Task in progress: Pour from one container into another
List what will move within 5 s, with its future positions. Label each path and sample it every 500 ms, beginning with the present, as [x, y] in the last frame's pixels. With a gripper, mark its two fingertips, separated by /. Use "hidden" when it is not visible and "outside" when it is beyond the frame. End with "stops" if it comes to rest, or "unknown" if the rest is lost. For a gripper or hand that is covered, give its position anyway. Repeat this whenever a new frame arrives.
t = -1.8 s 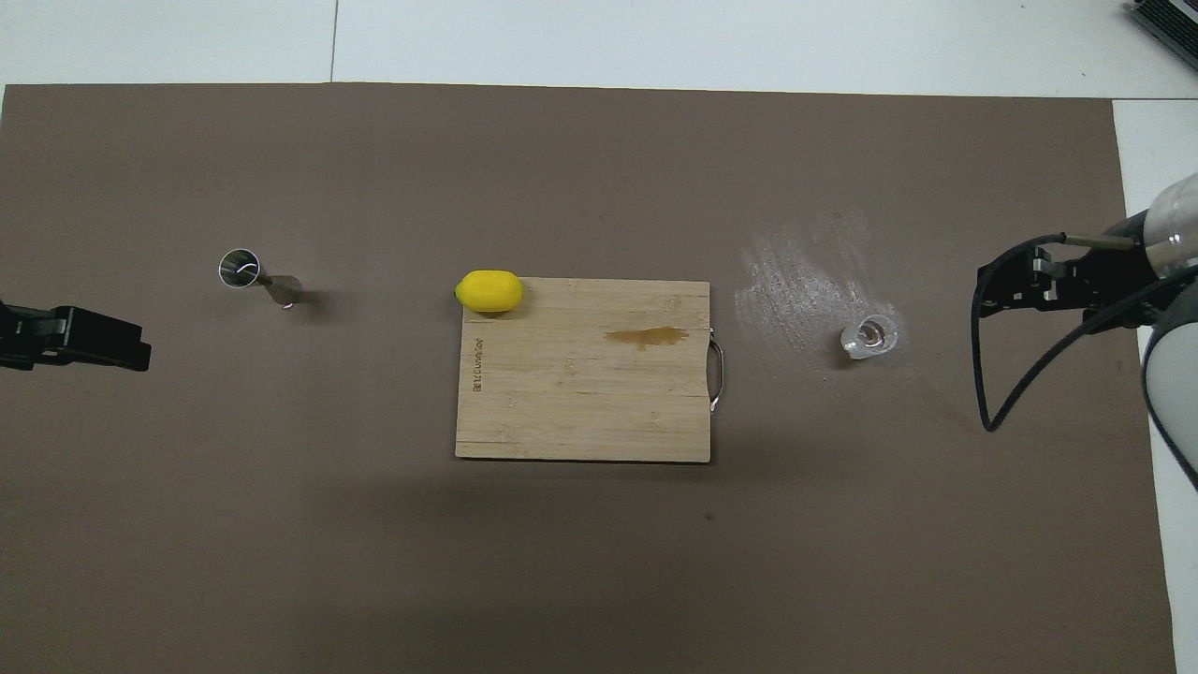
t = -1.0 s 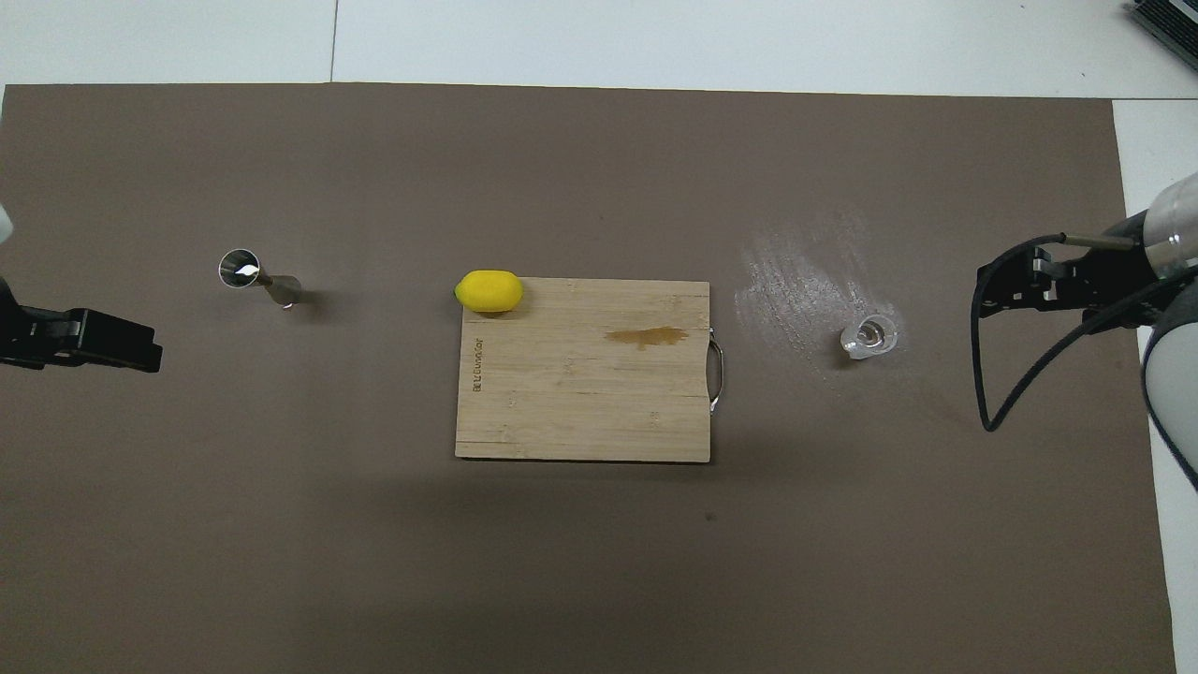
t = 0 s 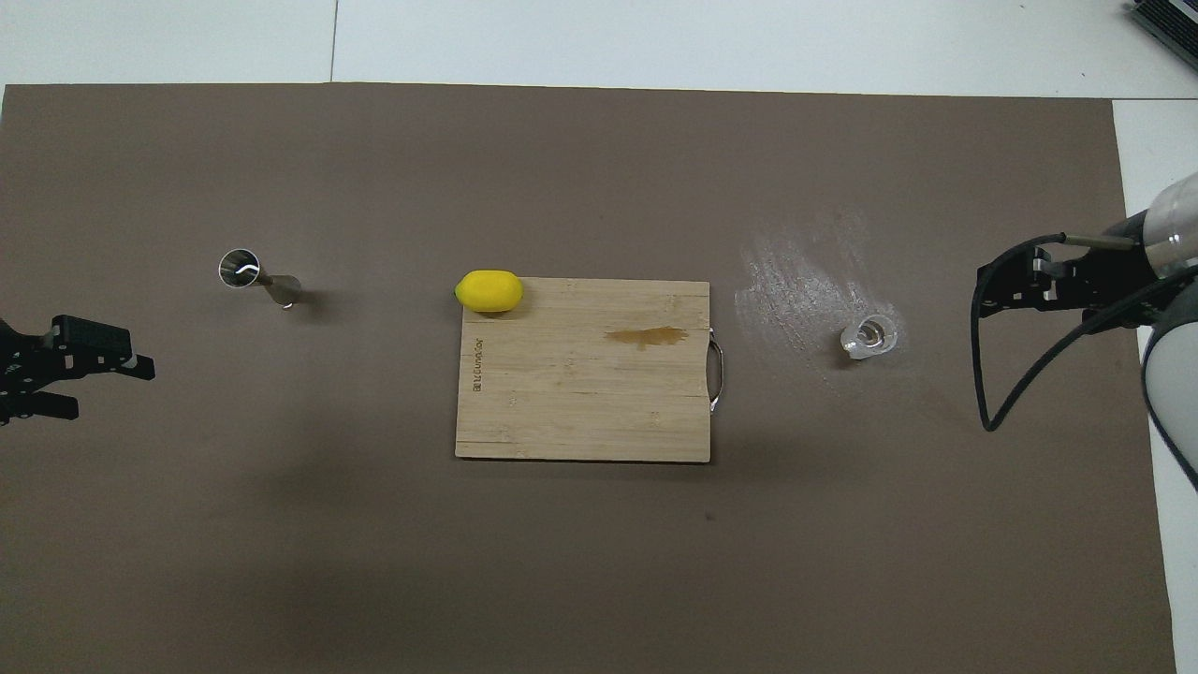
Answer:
steel jigger: [258, 277] [258, 277] [258, 277] [258, 277] [258, 277] [258, 277] [258, 277] [258, 277] [258, 277] [258, 277] [305, 249]
robot's left gripper: [145, 366]/[76, 407] [158, 322]/[159, 399] [147, 307]/[193, 368] [165, 294]/[222, 334] [206, 283]/[264, 317] [205, 265]/[265, 295] [214, 257]/[272, 286] [217, 254]/[269, 281] [225, 254]/[265, 274] [229, 255]/[262, 272] [258, 229]/[290, 248]
robot's right gripper: [1090, 321]/[988, 305] [1090, 321]/[988, 305] [1090, 321]/[988, 305] [1090, 321]/[988, 305] [1090, 321]/[988, 306] [1087, 321]/[985, 306] [1084, 321]/[982, 307] [1086, 321]/[984, 306] [1087, 324]/[986, 302] [1091, 327]/[990, 299] [1106, 339]/[1013, 294]

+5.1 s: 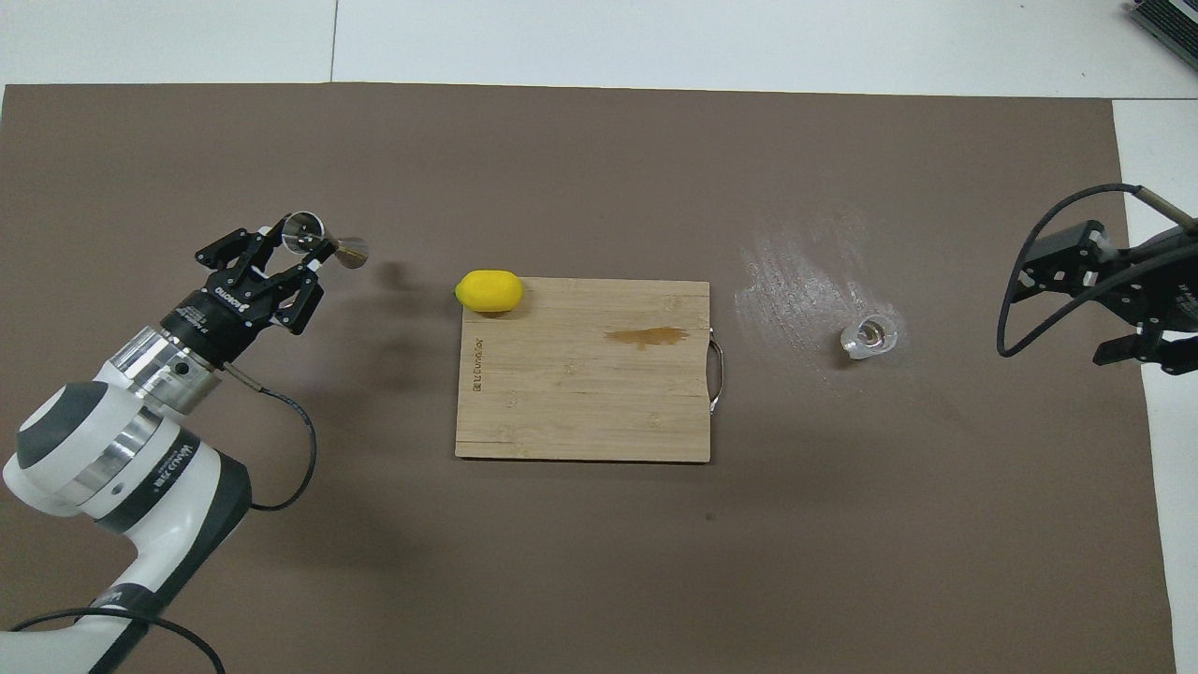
steel jigger: [320, 240] [512, 277] [630, 333] [640, 318] [643, 313] [645, 321] stops
small clear glass: [869, 337] [869, 337] [869, 337] [869, 337] [869, 337] [869, 337] [869, 337] [871, 336] [833, 320] [770, 304] [736, 292]
robot's left gripper: [296, 217]/[327, 239] [493, 241]/[523, 268] [626, 313]/[651, 346] [646, 293]/[669, 325] [634, 288]/[656, 320] [632, 289]/[663, 335] [628, 286]/[668, 346] [603, 261]/[651, 324] [501, 188]/[551, 256] [439, 154]/[461, 238] [387, 207]/[361, 276]
robot's right gripper: [1103, 351]/[1021, 294] [1079, 371]/[1037, 297] [1012, 346]/[993, 275] [934, 339]/[920, 275] [899, 365]/[882, 303] [881, 369]/[865, 310] [874, 366]/[860, 316] [873, 356]/[864, 323] [839, 341]/[831, 305] [769, 328]/[762, 290] [743, 314]/[739, 275]

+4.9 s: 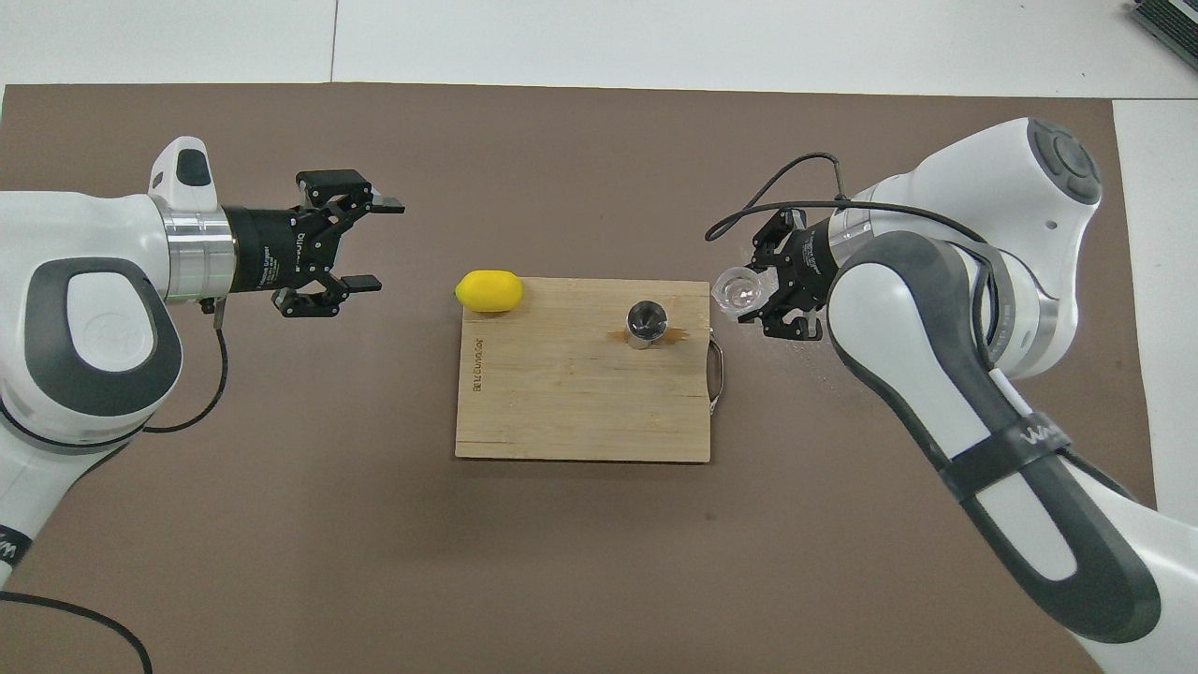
small clear glass: [739, 292] [713, 290] [700, 295] [688, 300] [678, 309] [673, 315] [670, 320] [670, 320] [677, 317] hidden hidden
robot's left gripper: [395, 204]/[375, 276] [300, 217]/[239, 266] [195, 283]/[107, 303] [111, 322]/[2, 328] [121, 323]/[15, 329] [114, 337]/[7, 341] [104, 351]/outside stops
robot's right gripper: [746, 316]/[742, 277] [722, 316]/[717, 276] [714, 311]/[709, 272] [701, 320]/[692, 281] [696, 324]/[683, 286] [703, 321]/[689, 284] [695, 325]/[678, 289] [696, 324]/[678, 287] [706, 316]/[688, 280] [701, 315]/[680, 281] [698, 316]/[677, 281]

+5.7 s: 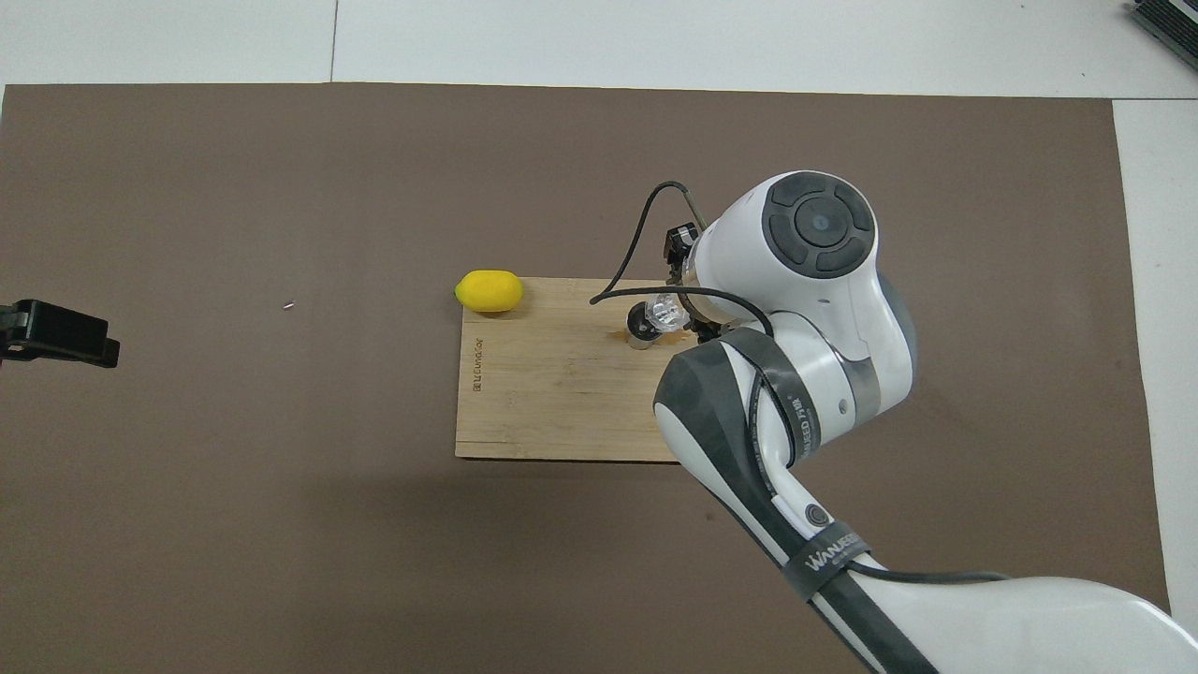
small clear glass: [668, 313] [704, 300] [806, 307] [864, 331] [871, 332] [879, 327] stops
robot's right gripper: [693, 319]/[678, 282] [716, 317]/[705, 279] [808, 325]/[800, 289] [868, 347]/[859, 313] [868, 349]/[860, 315] [895, 341]/[891, 296] [926, 340]/[921, 278] [955, 328]/[914, 271] [959, 339]/[882, 313] [1075, 301]/[984, 293] [1144, 301]/[1036, 294]

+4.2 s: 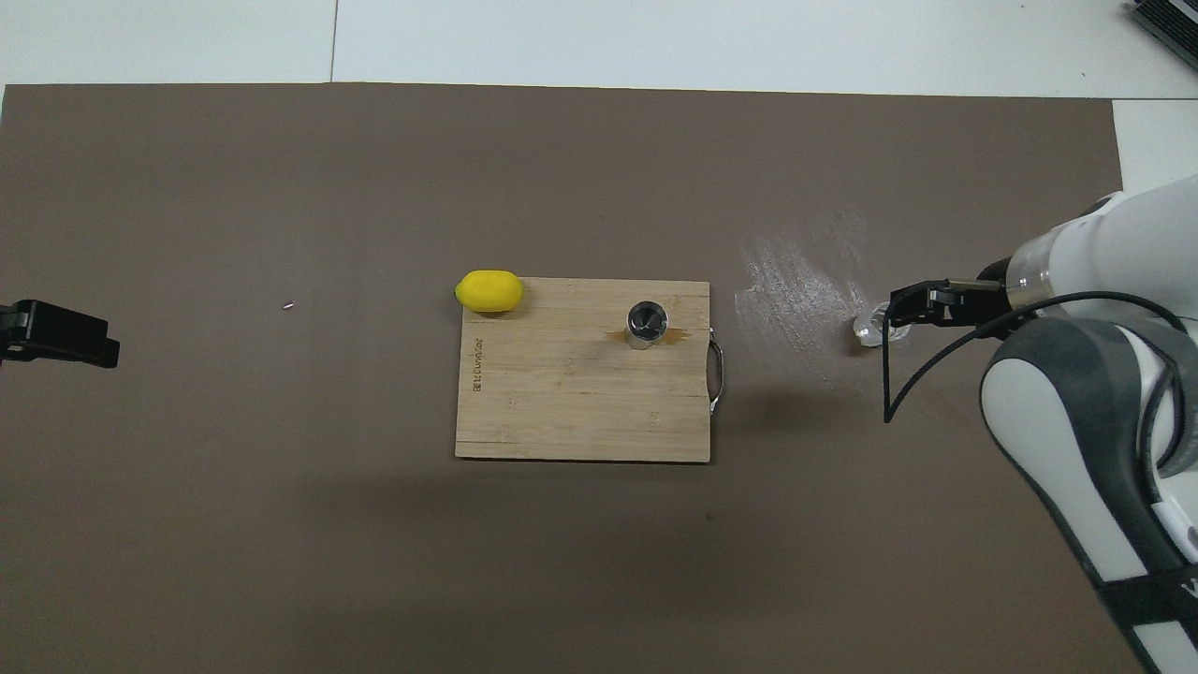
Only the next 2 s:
robot's right gripper: [980, 326]/[900, 316] [1130, 290]/[1027, 283] [1129, 307]/[1025, 299] [1121, 315]/[1018, 306] [1129, 329]/[1025, 320]

